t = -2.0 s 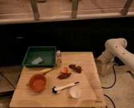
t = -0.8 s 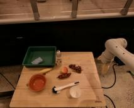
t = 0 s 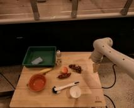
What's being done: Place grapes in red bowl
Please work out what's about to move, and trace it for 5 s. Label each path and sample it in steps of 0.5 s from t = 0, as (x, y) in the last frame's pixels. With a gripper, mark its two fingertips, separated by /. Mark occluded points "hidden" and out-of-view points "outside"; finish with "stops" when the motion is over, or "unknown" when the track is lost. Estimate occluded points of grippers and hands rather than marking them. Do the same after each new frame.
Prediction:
bunch of dark red grapes: (76, 68) (76, 68) (76, 68) (76, 68) (76, 68) (76, 68) (76, 68) (75, 69) (75, 69) (73, 69) (73, 68)
robot's right gripper: (93, 73)/(88, 61) (89, 73)/(84, 62) (87, 74)/(81, 63) (86, 75)/(80, 64) (85, 76)/(79, 65) (84, 75)/(78, 66) (82, 75)/(77, 67) (81, 75)/(77, 68) (80, 71)/(78, 69) (78, 70)/(77, 68) (78, 70)/(76, 66)

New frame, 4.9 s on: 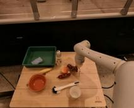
bunch of dark red grapes: (73, 68) (72, 68) (71, 68) (69, 68) (67, 69) (63, 70) (59, 71) (56, 72) (54, 73) (51, 74) (49, 75)
peach: (64, 70) (64, 70) (64, 70) (63, 70) (61, 71) (55, 74) (50, 76) (49, 76) (48, 76) (48, 76) (47, 76)
robot's right gripper: (78, 70)/(76, 67) (77, 67)/(76, 66) (74, 66)/(74, 66) (71, 66)/(70, 65) (69, 66)/(68, 66) (64, 67)/(63, 66) (61, 69)/(58, 67) (56, 70)/(53, 68) (55, 71)/(52, 69) (49, 71)/(48, 71) (45, 72)/(44, 72)

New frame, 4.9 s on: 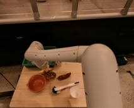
bunch of dark red grapes: (49, 75) (47, 76) (46, 77) (44, 77) (44, 77) (43, 77) (43, 77) (43, 77) stops
peach: (47, 76) (46, 75) (45, 74) (45, 74) (45, 73) (44, 73) stops
robot's right gripper: (46, 72)/(45, 72) (43, 73)/(42, 72) (41, 73)/(39, 73) (42, 74)/(37, 73) (41, 75)/(35, 74) (41, 75)/(35, 74) (40, 76)/(34, 74) (40, 76)/(34, 75) (39, 76)/(34, 75) (39, 77)/(33, 76) (39, 77)/(33, 76)

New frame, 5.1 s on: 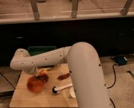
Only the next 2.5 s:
bunch of dark red grapes: (43, 78) (43, 78) (41, 80) stops
robot's right gripper: (39, 78)/(32, 76) (39, 78)/(32, 77) (40, 79)/(31, 77) (42, 79)/(29, 76) stops

